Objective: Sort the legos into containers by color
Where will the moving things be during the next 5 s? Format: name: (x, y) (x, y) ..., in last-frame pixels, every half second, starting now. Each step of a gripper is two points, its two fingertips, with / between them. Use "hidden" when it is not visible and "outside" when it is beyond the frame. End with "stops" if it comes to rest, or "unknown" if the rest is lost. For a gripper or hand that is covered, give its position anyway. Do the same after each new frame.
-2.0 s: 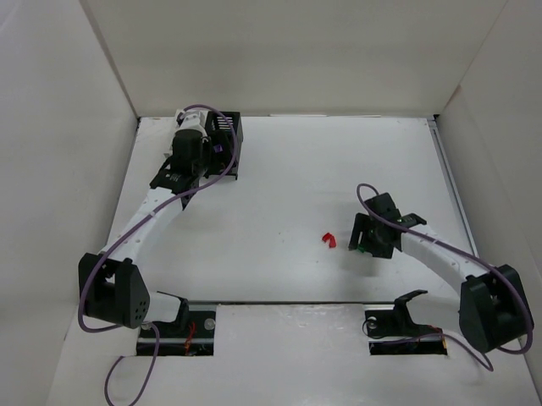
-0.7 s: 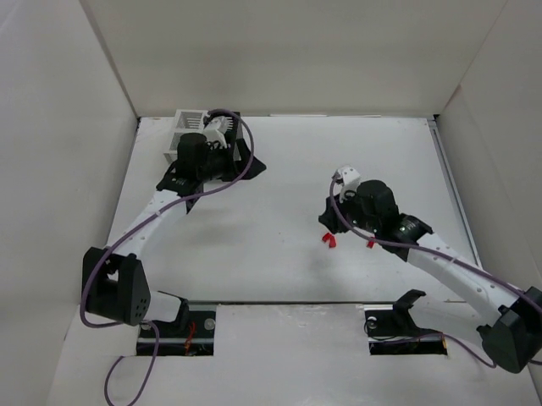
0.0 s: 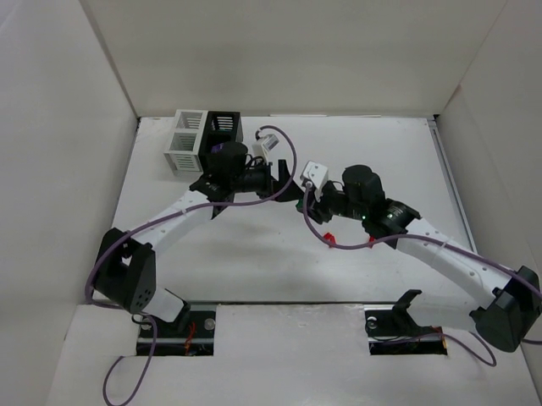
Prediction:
robot's left gripper: (289, 191)/(305, 195) (294, 193)/(308, 197) (291, 190)/(307, 195) (299, 195)/(306, 197) (303, 194)/(305, 196) (303, 190)/(305, 191) (274, 163)/(277, 163) (182, 121)/(185, 119) (175, 142)/(178, 140) (169, 144)/(189, 133) (165, 138)/(192, 125)
robot's right gripper: (297, 208)/(302, 196) (296, 204)/(302, 193) (295, 202)/(300, 190) (294, 202)/(299, 191) (296, 199)/(302, 188) (292, 198)/(306, 176) (295, 191)/(315, 164) (322, 177)/(349, 162) (349, 171)/(379, 168) (362, 183)/(390, 187) (371, 213)/(388, 220)

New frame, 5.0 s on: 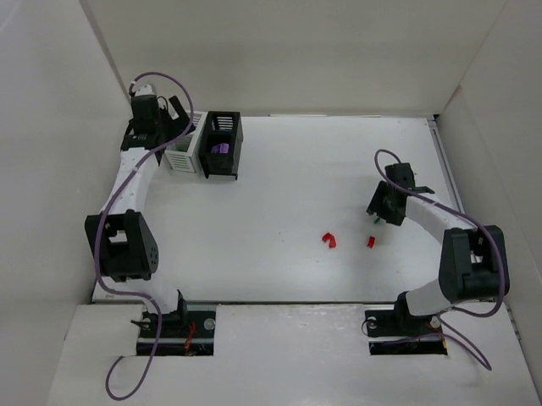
small thin green lego: (377, 221) (377, 221) (374, 221) (368, 216) (344, 191) hidden hidden hidden hidden hidden hidden
robot's left gripper: (165, 137)/(192, 124) (170, 138)/(198, 126) (169, 138)/(197, 126) (168, 138)/(196, 125) (214, 146)/(239, 143) (293, 173)/(318, 183) (297, 179)/(314, 185) (301, 177)/(307, 179) (301, 176)/(306, 178) (296, 169)/(302, 170) (200, 137)/(205, 135)
robot's right gripper: (371, 213)/(387, 221) (371, 214)/(381, 219) (373, 215)/(376, 217) (374, 217)/(375, 218) (349, 196)/(350, 196) (310, 179)/(311, 180) (300, 170)/(300, 171) (296, 171)/(297, 172) (294, 169)/(298, 173) (307, 148)/(318, 160) (351, 143)/(368, 153)

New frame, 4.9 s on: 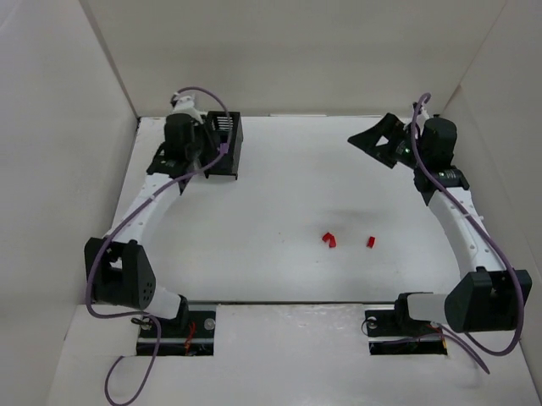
robot's left gripper: (213, 138)/(219, 137) (174, 134)/(179, 132) (170, 141)/(175, 139) (167, 141)/(182, 135) (160, 141)/(181, 132) (160, 137)/(183, 129) (167, 142)/(188, 134) (171, 147)/(192, 139) (156, 140)/(181, 129) (214, 138)/(244, 134) (244, 189)/(271, 188)
robot's right gripper: (350, 138)/(366, 149) (354, 158)/(375, 168) (357, 160)/(378, 171) (356, 161)/(377, 172) (356, 161)/(377, 172) (354, 163)/(375, 175) (353, 165)/(373, 176) (353, 166)/(373, 177) (360, 173)/(384, 182) (359, 220)/(382, 228) (323, 244)/(342, 240)

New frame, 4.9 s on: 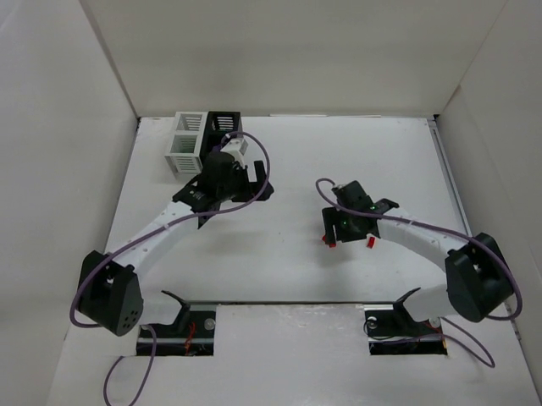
red lego brick: (332, 242) (332, 242) (332, 242) (326, 227) (313, 207) (307, 199) (305, 195) hidden hidden hidden hidden
robot's left gripper: (246, 189)/(273, 189) (241, 187)/(269, 185) (241, 187)/(269, 185) (244, 187)/(272, 187) (278, 190)/(297, 196) (293, 196)/(310, 202) (296, 196)/(310, 199) (292, 187)/(306, 191) (300, 190)/(308, 192) (302, 189)/(309, 191) (300, 195)/(306, 198)
robot's right gripper: (326, 242)/(346, 239) (328, 242)/(341, 239) (331, 241)/(337, 240) (330, 234)/(335, 233) (308, 211)/(311, 208) (303, 200)/(306, 196) (302, 199)/(304, 195) (300, 200)/(303, 195) (299, 200)/(301, 195) (300, 198)/(303, 194) (301, 203)/(304, 199)

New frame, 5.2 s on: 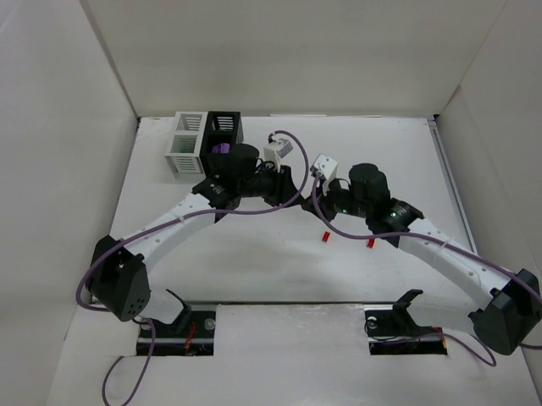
red lego brick: hidden (306, 199) (300, 184) (232, 135) (188, 110) (191, 127) hidden hidden hidden hidden hidden
robot's left gripper: (301, 198)/(304, 200) (302, 197)/(304, 199) (295, 177)/(297, 178) (213, 120)/(216, 119) (181, 107)/(185, 105) (178, 111)/(188, 106) (178, 124)/(199, 115) (267, 158)/(290, 163) (313, 220)/(332, 230) (313, 229)/(330, 236) (321, 231)/(333, 236)
robot's right gripper: (302, 203)/(305, 199) (301, 203)/(306, 196) (294, 206)/(311, 182) (322, 182)/(346, 164) (343, 175)/(371, 168) (349, 179)/(376, 176) (361, 185)/(389, 188) (371, 210)/(395, 220) (386, 199)/(411, 211) stops

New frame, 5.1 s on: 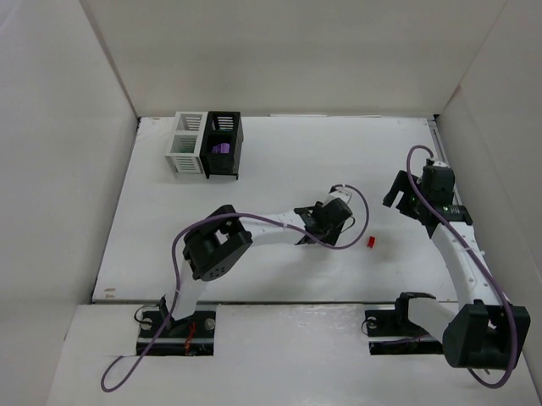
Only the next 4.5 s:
red lego brick: (371, 242) (371, 242) (371, 242) (371, 242) (371, 242) (371, 242) (371, 242) (371, 242) (363, 231) (351, 214)
robot's left gripper: (321, 230)/(332, 236) (323, 234)/(326, 235) (275, 171)/(279, 171) (190, 102)/(195, 100) (187, 117)/(194, 114) (182, 116)/(196, 110) (195, 129)/(224, 120) (200, 145)/(229, 136) (199, 143)/(229, 134) (228, 149)/(255, 145)
robot's right gripper: (386, 198)/(411, 209) (387, 198)/(412, 209) (382, 195)/(408, 203) (371, 184)/(397, 191) (372, 177)/(398, 184) (378, 183)/(406, 191) (369, 232)/(390, 241) (362, 243)/(375, 247) (370, 241)/(374, 243) (343, 214)/(347, 213)

